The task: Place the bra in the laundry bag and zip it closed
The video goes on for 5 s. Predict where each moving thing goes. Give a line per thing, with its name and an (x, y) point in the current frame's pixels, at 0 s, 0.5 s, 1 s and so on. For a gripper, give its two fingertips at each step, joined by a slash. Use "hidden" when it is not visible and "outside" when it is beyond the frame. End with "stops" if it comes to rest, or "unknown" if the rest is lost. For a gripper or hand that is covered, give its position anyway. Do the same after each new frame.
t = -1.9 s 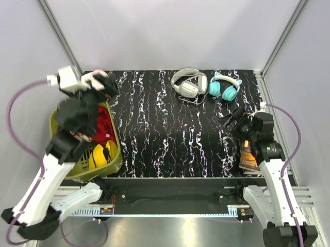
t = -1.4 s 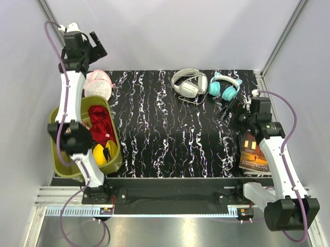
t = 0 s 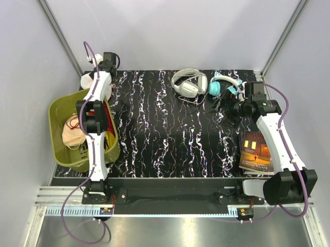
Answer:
white mesh laundry bag with pink trim: (97, 85) (96, 86) (95, 86) (126, 86) (157, 114) (163, 126) (162, 130) (161, 133) (161, 135) (161, 136) (162, 126)
robot's left gripper: (101, 87)/(112, 79) (100, 95)/(109, 86) (107, 96)/(108, 95) (131, 86)/(131, 86) (150, 114)/(150, 114) (153, 133)/(153, 133) (153, 136)/(153, 136) (144, 131)/(156, 131) (148, 127)/(163, 124) (151, 133)/(163, 131) (156, 125)/(156, 125)
robot's right gripper: (207, 112)/(219, 123) (206, 114)/(218, 125) (206, 115)/(218, 125) (205, 115)/(217, 126) (195, 120)/(209, 128) (187, 124)/(201, 130) (186, 125)/(200, 131) (175, 121)/(187, 124) (175, 123)/(188, 123) (174, 122)/(182, 121) (179, 120)/(179, 120)

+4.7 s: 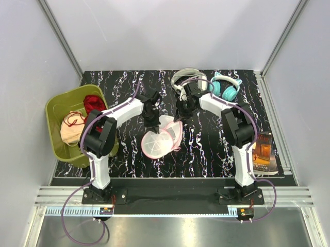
white mesh laundry bag with pink trim: (162, 137) (163, 116) (168, 134) (171, 143) (172, 144) (172, 145) (167, 142) (160, 140) stops
robot's left gripper: (157, 132)/(158, 132) (152, 102)/(152, 102) (137, 131)/(138, 131) (134, 132)/(150, 128) (164, 130)/(179, 132) (170, 137)/(182, 141) (167, 139)/(167, 139) (164, 133)/(164, 133) stops
robot's right gripper: (175, 121)/(176, 121) (186, 112)/(186, 112) (192, 144)/(200, 150) (185, 134)/(191, 135) (186, 138)/(191, 139) (192, 146)/(197, 147) (190, 145)/(195, 147) (177, 131)/(181, 132) (170, 137)/(174, 137) (169, 134)/(173, 135) (167, 138)/(172, 138)

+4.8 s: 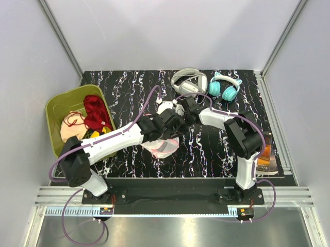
white mesh laundry bag with pink trim: (160, 139) (160, 139) (163, 138) (165, 131) (168, 123) (172, 126) (172, 126) (177, 126) (188, 129) (189, 138) (187, 139)
robot's left gripper: (165, 133)/(165, 133) (166, 133)/(166, 133) (168, 131)/(168, 131) (164, 115)/(164, 115) (168, 110)/(168, 110) (174, 125)/(174, 125) (174, 125)/(174, 125) (175, 118)/(175, 118) (166, 116)/(172, 116) (152, 121)/(165, 120) (175, 126)/(187, 128)
robot's right gripper: (167, 138)/(171, 138) (168, 141)/(171, 141) (178, 137)/(178, 137) (205, 132)/(205, 132) (207, 136)/(207, 136) (179, 121)/(189, 123) (177, 140)/(183, 138) (178, 137)/(178, 137) (189, 132)/(189, 132) (178, 136)/(186, 137) (196, 134)/(201, 135)

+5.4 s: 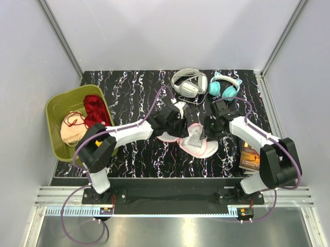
white mesh laundry bag with pink trim: (188, 139) (189, 139) (189, 139) (190, 139) (194, 144) (199, 149) (205, 147) stops
yellow bra with black straps: (100, 140) (100, 140) (100, 140) (100, 140) (100, 140) (100, 140) (100, 140) (100, 140) (100, 140) (98, 141) (93, 144)
robot's left gripper: (182, 133)/(188, 135) (192, 137)/(195, 138) (197, 142)/(198, 142) (192, 139)/(194, 139) (155, 103)/(168, 103) (98, 108)/(111, 100) (79, 112)/(88, 103) (80, 114)/(90, 105) (72, 130)/(82, 117) (65, 141)/(70, 128) (68, 140)/(70, 133)
robot's right gripper: (201, 138)/(207, 140) (203, 141)/(207, 142) (204, 142)/(204, 142) (210, 137)/(210, 137) (223, 136)/(223, 136) (226, 136)/(226, 136) (235, 135)/(235, 135) (231, 126)/(240, 130) (218, 121)/(233, 126) (212, 117)/(227, 122) (212, 116)/(227, 122)

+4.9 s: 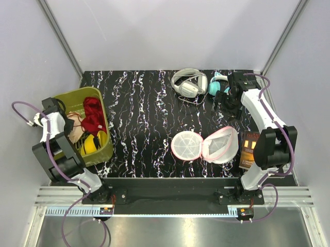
beige bra: (72, 128) (73, 129) (69, 116) (63, 87) (114, 99) (151, 128) (155, 147) (156, 149) (156, 149) (157, 151) (154, 159)
robot's left gripper: (67, 140)/(70, 130) (69, 134)/(69, 134) (53, 114)/(53, 114) (41, 84)/(41, 84) (126, 84)/(126, 84) (146, 116)/(146, 116) (147, 140)/(147, 140) (148, 143)/(148, 143) (149, 144)/(149, 143) (132, 128)/(140, 120) (132, 152)/(144, 143)
robot's right gripper: (212, 116)/(227, 122) (211, 116)/(227, 122) (199, 124)/(215, 127) (196, 122)/(212, 125) (192, 119)/(206, 123) (175, 126)/(185, 120) (156, 154)/(163, 139) (148, 164)/(155, 147) (149, 161)/(156, 147) (153, 155)/(153, 155) (146, 172)/(154, 158)

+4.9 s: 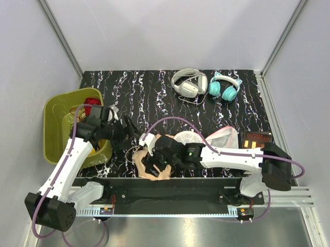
beige bra: (154, 158) (154, 159) (154, 158) (155, 157) (156, 140) (155, 117) (159, 134) (160, 137) (163, 139) (164, 135) (167, 132)
green plastic basket: (77, 129) (73, 130) (69, 131) stops
yellow bra with black straps: (93, 145) (89, 147) (84, 150) (84, 150) (84, 150) (84, 150) (84, 150) hidden hidden hidden hidden
robot's left gripper: (131, 146)/(143, 136) (134, 171)/(146, 161) (141, 179)/(150, 166) (148, 167)/(148, 166) (149, 140)/(149, 140) (147, 113)/(147, 113) (149, 134)/(149, 134) (150, 138)/(150, 138) (151, 138)/(151, 138) (152, 133)/(152, 133) (148, 133)/(156, 135)
robot's right gripper: (146, 171)/(152, 159) (160, 152)/(173, 146) (162, 154)/(176, 149) (165, 154)/(178, 149) (170, 145)/(184, 141) (172, 123)/(186, 121) (169, 123)/(179, 120) (167, 130)/(174, 127) (165, 133)/(169, 132) (163, 135)/(165, 136) (167, 132)/(167, 132)

